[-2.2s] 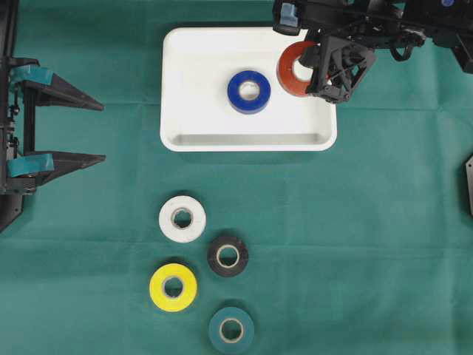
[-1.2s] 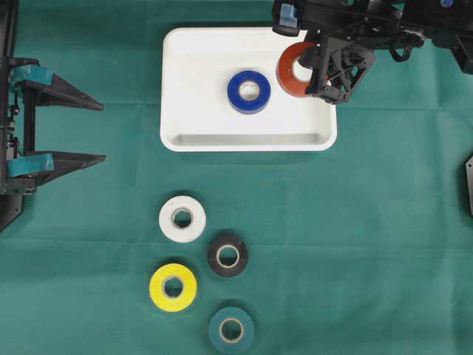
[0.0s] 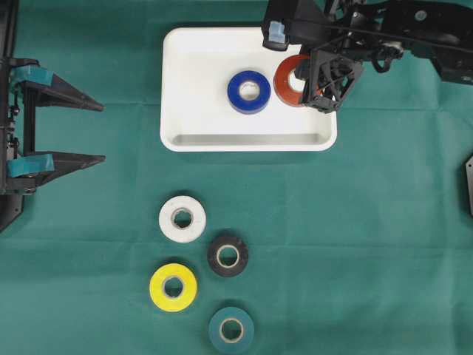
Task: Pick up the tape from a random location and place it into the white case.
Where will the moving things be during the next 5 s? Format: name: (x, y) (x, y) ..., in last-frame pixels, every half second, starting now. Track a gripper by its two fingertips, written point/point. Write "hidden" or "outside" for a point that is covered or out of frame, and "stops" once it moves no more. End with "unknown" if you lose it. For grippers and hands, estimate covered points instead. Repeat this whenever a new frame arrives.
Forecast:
red tape roll: (299, 81) (296, 91) (297, 89) (297, 92) (296, 96) stops
robot's right gripper: (291, 72)/(298, 54) (289, 84)/(295, 69) (290, 82)/(297, 67) (290, 81)/(297, 67) (284, 91)/(302, 54) (286, 86)/(304, 48) (290, 70)/(310, 30) (269, 127)/(280, 82) (261, 163)/(266, 116) (305, 163)/(308, 109) (376, 159)/(378, 102)

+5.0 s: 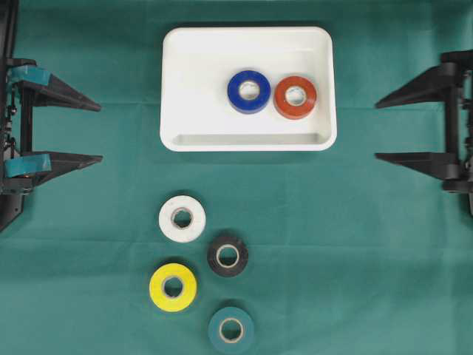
robot's left gripper: (101, 105)/(101, 163) (101, 105)/(101, 163) (101, 105)/(101, 163) (104, 125)/(99, 185) (104, 164)/(89, 224) (106, 165)/(91, 225) (135, 172)/(120, 232) (205, 192)/(190, 254) (253, 202)/(240, 265) (250, 205)/(238, 265) (244, 206)/(233, 263)
robot's right gripper: (377, 159)/(378, 102) (396, 176)/(396, 124) (395, 180)/(393, 128) stops

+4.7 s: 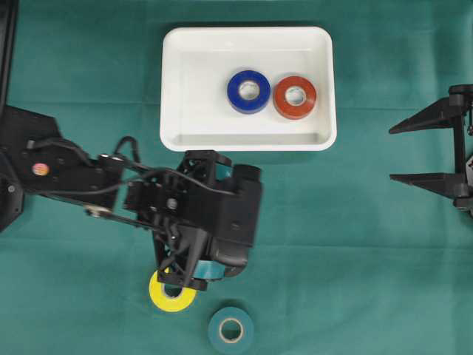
robot's left gripper: (248, 207)/(237, 265) (245, 205)/(233, 263) (245, 205)/(233, 263) (247, 205)/(235, 263) (248, 213)/(238, 266) (243, 219)/(233, 267) (237, 218)/(228, 263) (236, 224)/(230, 255) (232, 235)/(230, 243) stops

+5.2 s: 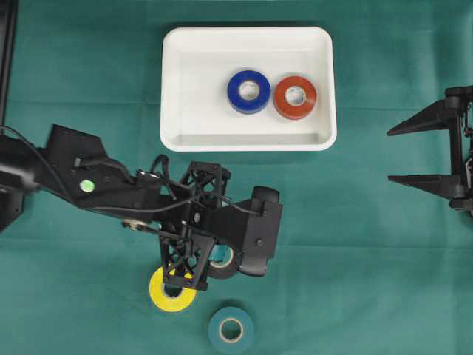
black tape roll: (220, 255) (210, 254) (205, 253) (205, 253) (205, 253) (208, 242) (207, 165) (207, 88) (200, 73) stops
robot's left gripper: (228, 233)/(226, 242) (220, 227)/(217, 238) (213, 224)/(211, 235) (213, 225)/(211, 236) (213, 224)/(211, 235) (215, 217)/(213, 228) (221, 135)/(222, 145) (205, 65)/(208, 75) (196, 46)/(199, 55) stops

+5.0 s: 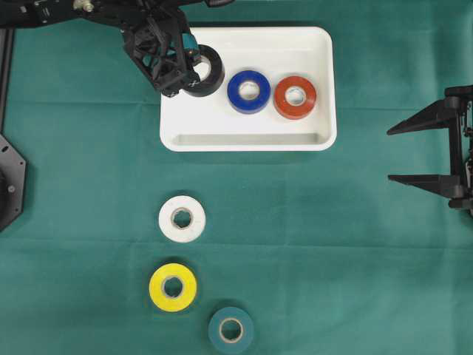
black tape roll: (199, 71) (197, 74) (193, 76) (199, 86) (201, 92) (201, 92) (201, 98) stops
robot's left gripper: (195, 47)/(198, 56) (192, 51)/(195, 60) (188, 55)/(192, 63) (193, 68)/(196, 75) (195, 74)/(199, 80) (197, 74)/(200, 82) (192, 60)/(207, 95) (187, 42)/(204, 80) (190, 51)/(204, 91) (208, 113)/(211, 159) (187, 103)/(190, 152)

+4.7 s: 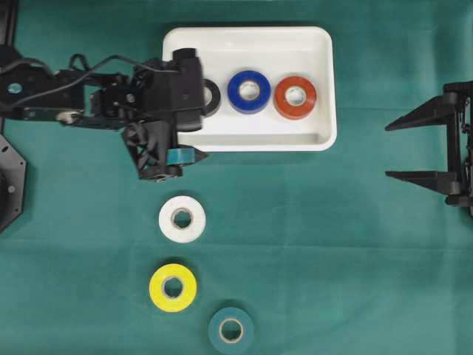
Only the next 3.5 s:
robot's left gripper: (203, 111)/(206, 158) (172, 98)/(175, 149) (117, 91)/(120, 146) (98, 122)/(95, 175) (93, 131)/(90, 183) (93, 135)/(88, 187) stops
robot's right gripper: (389, 177)/(388, 126) (397, 171)/(398, 118) (412, 164)/(413, 110) (419, 165)/(419, 110) (414, 168)/(414, 117) (412, 181)/(409, 130) stops

